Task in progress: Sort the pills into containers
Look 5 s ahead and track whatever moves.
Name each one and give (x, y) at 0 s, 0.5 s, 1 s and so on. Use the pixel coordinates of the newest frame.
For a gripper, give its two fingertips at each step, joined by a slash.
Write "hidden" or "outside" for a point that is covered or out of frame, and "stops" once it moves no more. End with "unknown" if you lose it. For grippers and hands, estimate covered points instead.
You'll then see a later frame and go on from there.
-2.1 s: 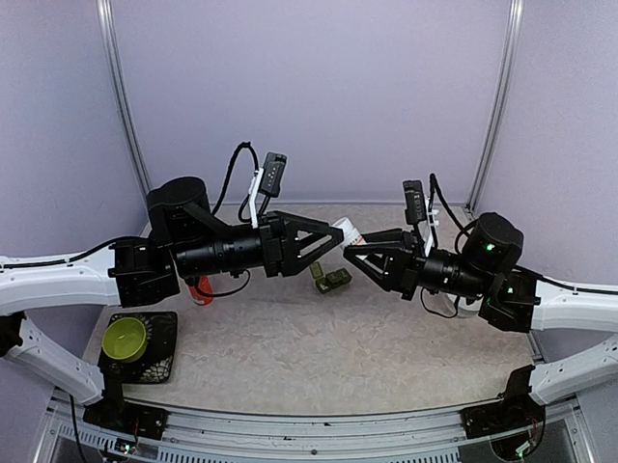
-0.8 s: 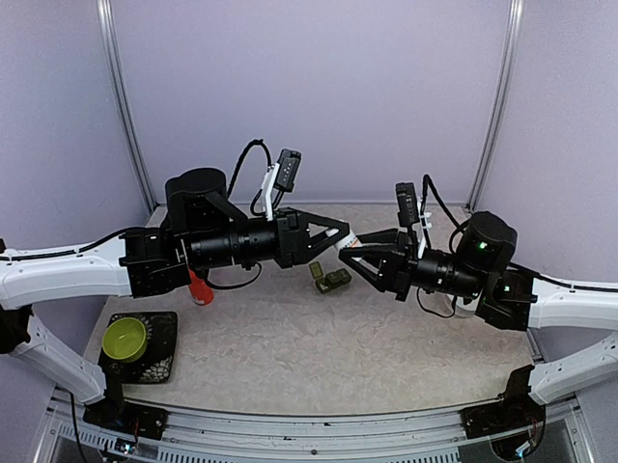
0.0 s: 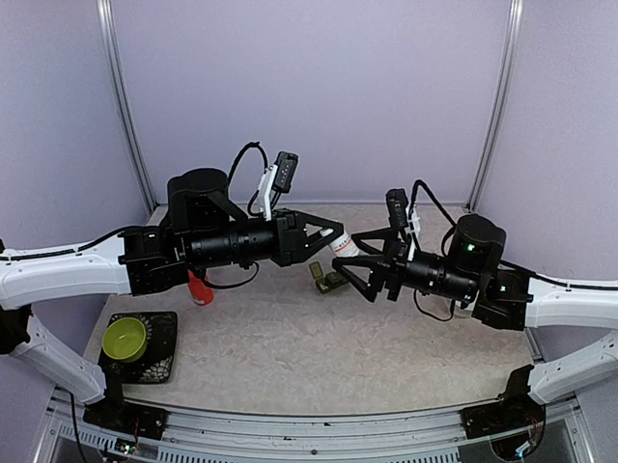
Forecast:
small white pill bottle: (340, 241) (311, 234) (290, 233) (270, 234) (256, 237) (246, 237) (238, 233) (232, 233) (224, 238) (220, 243) (218, 246)
robot's left gripper: (332, 226)/(340, 228) (301, 218)/(311, 218) (277, 221)/(287, 221) (258, 220)/(269, 220) (246, 225)/(257, 225) (235, 228)/(246, 228) (226, 221)/(236, 221) (223, 221)/(233, 220) (217, 230)/(227, 229) (210, 239)/(220, 239) (205, 239)/(226, 237)
robot's right gripper: (335, 261)/(353, 238) (347, 250)/(377, 232) (354, 255)/(388, 239) (362, 275)/(397, 259) (367, 285)/(402, 269) (369, 287)/(404, 271) (372, 290)/(406, 274) (375, 293)/(410, 277) stops

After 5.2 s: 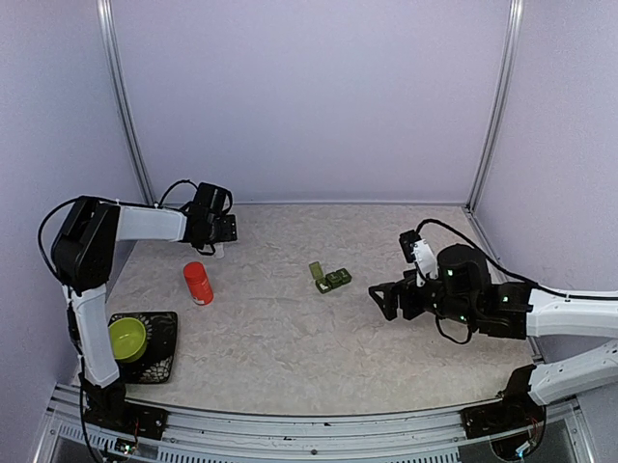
green pill organizer: (330, 279) (330, 279) (330, 279) (329, 279) (326, 280) (316, 281) (316, 281) (316, 281) (314, 283) (311, 294) (308, 310)
robot's left gripper: (204, 232)/(231, 229) (240, 225)/(272, 223) (279, 246)/(302, 243) (291, 256)/(313, 252) (292, 261)/(312, 257) (286, 258)/(305, 253) (293, 245)/(308, 241) (296, 253)/(311, 248) (300, 258)/(313, 254) (299, 264)/(311, 259) (299, 279)/(309, 276)
robot's right gripper: (371, 289)/(405, 275) (354, 265)/(383, 260) (345, 272)/(369, 270) (343, 273)/(361, 274) (334, 278)/(347, 278) (326, 299)/(342, 292) (334, 304)/(351, 282) (325, 305)/(337, 281) (320, 301)/(328, 284) (321, 306)/(325, 294) (320, 328)/(324, 316)

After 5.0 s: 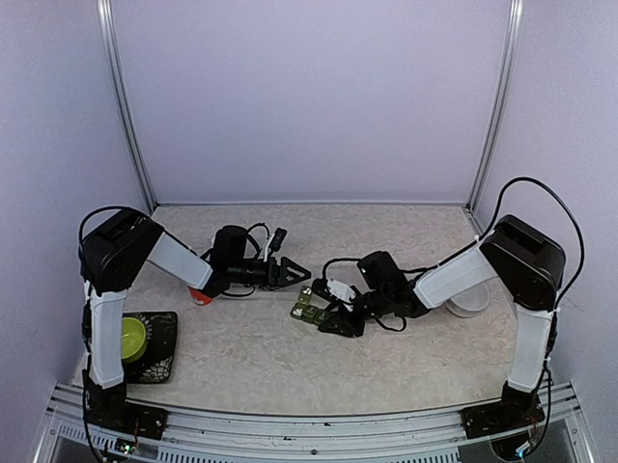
robot's left gripper: (299, 279)/(309, 276) (307, 286)/(313, 285) (304, 291)/(310, 291) (304, 305)/(309, 306) (301, 309)/(303, 309) (300, 310)/(300, 310) (301, 311)/(301, 311) (293, 303)/(302, 303) (287, 306)/(296, 306) (287, 312)/(299, 311) (287, 314)/(299, 312)
robot's right gripper: (320, 328)/(324, 316) (321, 329)/(324, 317) (321, 329)/(324, 317) (321, 329)/(325, 316) (321, 328)/(325, 316) (321, 328)/(325, 316) (321, 328)/(325, 316) (320, 326)/(324, 311) (317, 325)/(326, 302) (309, 318)/(320, 295) (319, 320)/(326, 307)

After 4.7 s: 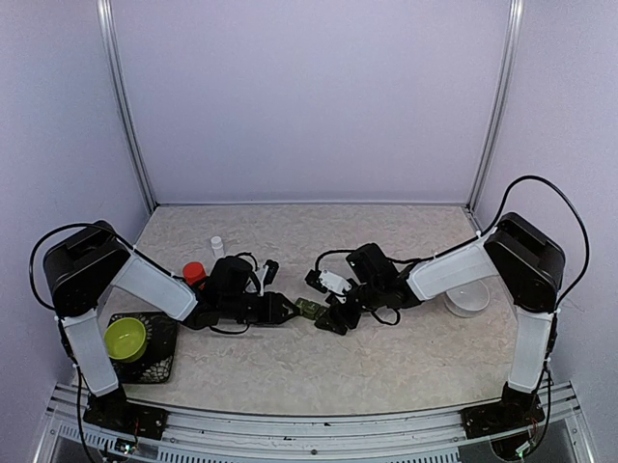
green pill organizer: (311, 310) (308, 304) (304, 298) (300, 296) (298, 301) (296, 305) (297, 307) (298, 309) (300, 312) stops
robot's left gripper: (288, 313)/(299, 312) (284, 318)/(298, 317) (288, 314)/(301, 316) (290, 301)/(303, 302) (290, 290)/(306, 291) (289, 288)/(307, 287) (288, 290)/(305, 289) (287, 289)/(303, 287) (290, 294)/(304, 293) (294, 296)/(305, 296) (295, 298)/(304, 299)
robot's right gripper: (316, 326)/(327, 303) (320, 321)/(327, 309) (314, 308)/(320, 296) (310, 311)/(316, 298) (306, 317)/(311, 304) (305, 321)/(309, 306) (308, 323)/(311, 306) (308, 328)/(311, 311) stops

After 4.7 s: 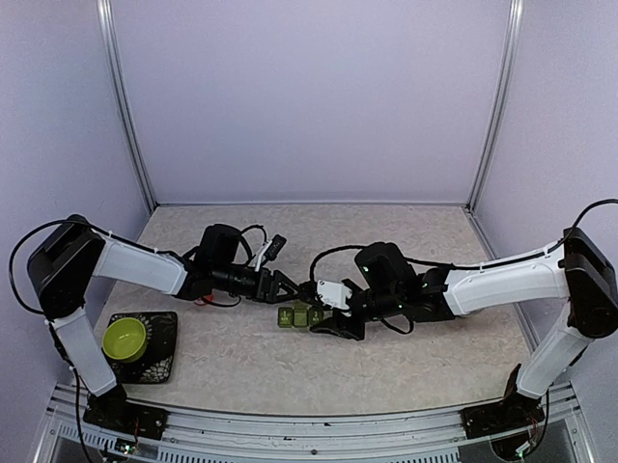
green pill organizer: (300, 314) (301, 314) (301, 310) (301, 305) (301, 300) (301, 298) (301, 298) (301, 298) (301, 298) (302, 304) (304, 309)
robot's left gripper: (293, 294)/(303, 294) (295, 301)/(303, 302) (280, 289)/(291, 288) (249, 233)/(265, 229) (213, 244)/(237, 237) (195, 251)/(223, 241) (183, 261)/(215, 253) (180, 271)/(214, 266) stops
robot's right gripper: (312, 330)/(314, 312) (313, 327)/(315, 309) (313, 327)/(314, 308) (310, 328)/(312, 311) (312, 310)/(315, 296) (311, 312)/(316, 290) (315, 311)/(326, 280) (314, 316)/(325, 285) (309, 314)/(315, 292) (311, 317)/(313, 304) (314, 327)/(317, 307)

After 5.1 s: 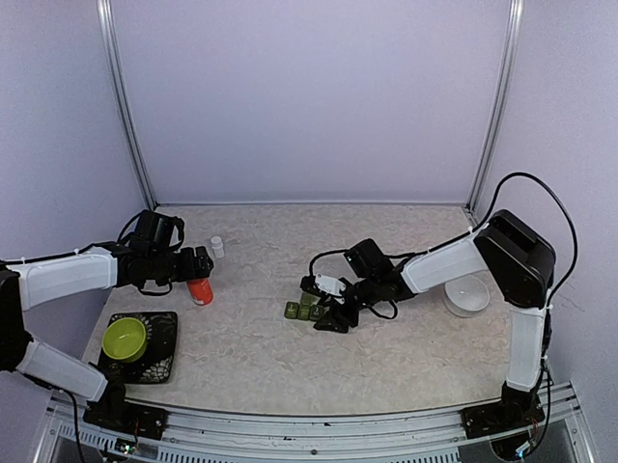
red pill bottle: (198, 284) (198, 284) (200, 284) (254, 278) (303, 275) (322, 280) (327, 271) (327, 267) (327, 266) (328, 262) (329, 259)
robot's left gripper: (179, 270)/(211, 264) (183, 273)/(206, 269) (188, 272)/(206, 269) (242, 257)/(256, 259) (293, 256)/(300, 262) (312, 262)/(320, 272) (309, 247)/(318, 258) (309, 248)/(318, 259) (310, 250)/(319, 260) (311, 234)/(324, 233) (309, 242)/(333, 240)
robot's right gripper: (316, 328)/(320, 306) (327, 310)/(337, 283) (330, 308)/(343, 280) (317, 310)/(322, 280) (322, 302)/(313, 270) (328, 301)/(310, 277) (330, 298)/(311, 279) (333, 293)/(314, 276) (329, 292)/(315, 281) (322, 271)/(322, 254) (322, 274)/(326, 257)

